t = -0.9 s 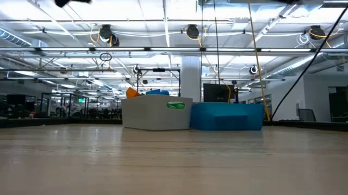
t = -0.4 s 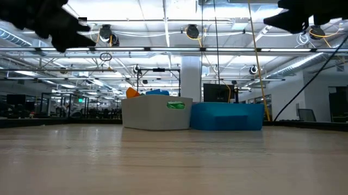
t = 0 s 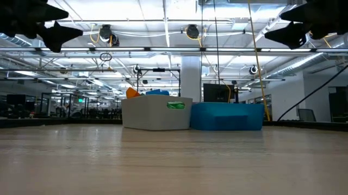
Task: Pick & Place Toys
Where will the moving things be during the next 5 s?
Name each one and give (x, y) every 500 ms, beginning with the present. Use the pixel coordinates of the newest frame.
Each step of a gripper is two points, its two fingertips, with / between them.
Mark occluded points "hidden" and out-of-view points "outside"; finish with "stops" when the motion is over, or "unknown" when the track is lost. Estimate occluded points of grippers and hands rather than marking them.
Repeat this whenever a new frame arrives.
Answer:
robot's left gripper: (84, 31)/(70, 14) (78, 34)/(63, 18) stops
robot's right gripper: (280, 26)/(265, 42) (282, 47)/(268, 59) (281, 61)/(268, 73) stops

